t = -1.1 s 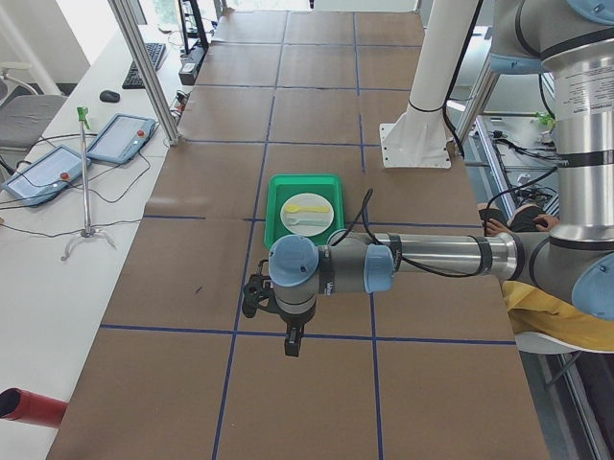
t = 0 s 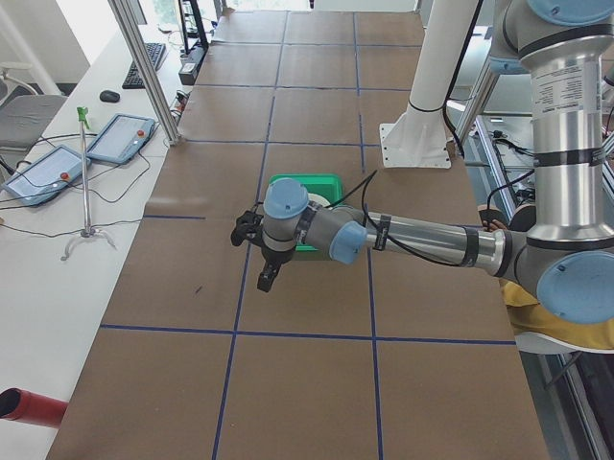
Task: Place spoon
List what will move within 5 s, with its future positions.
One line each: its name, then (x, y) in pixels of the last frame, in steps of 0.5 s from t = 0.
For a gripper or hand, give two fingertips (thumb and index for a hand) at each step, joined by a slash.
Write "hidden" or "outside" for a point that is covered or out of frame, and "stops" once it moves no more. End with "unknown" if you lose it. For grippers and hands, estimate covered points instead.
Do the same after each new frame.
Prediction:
yellow plastic spoon: hidden hidden hidden (306, 208) (306, 208) (306, 208) (306, 205) (305, 199) (304, 194) stops
black robot gripper: (263, 291)/(265, 287) (277, 262)/(278, 258) (290, 232)/(291, 229) (299, 215)/(299, 211) (302, 214)/(302, 210) (304, 213)/(304, 209) (305, 209)/(305, 205) (304, 203)/(304, 199) (304, 196)/(304, 193) (302, 194)/(302, 190) (296, 197)/(296, 193)
human hand on the left: (503, 227)/(492, 221) (506, 226)/(494, 221) (509, 225)/(496, 220) (512, 225)/(498, 220) (512, 227)/(501, 221) (513, 229)/(504, 223) stops

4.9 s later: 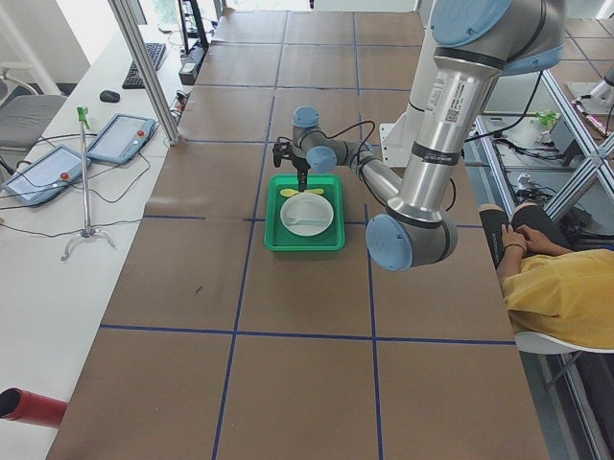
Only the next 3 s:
black robot gripper: (301, 192)/(301, 188) (282, 210)/(283, 206) (266, 240)/(267, 236) (261, 293)/(262, 289) (272, 315)/(273, 311) (284, 338)/(284, 334) (293, 354)/(293, 350)

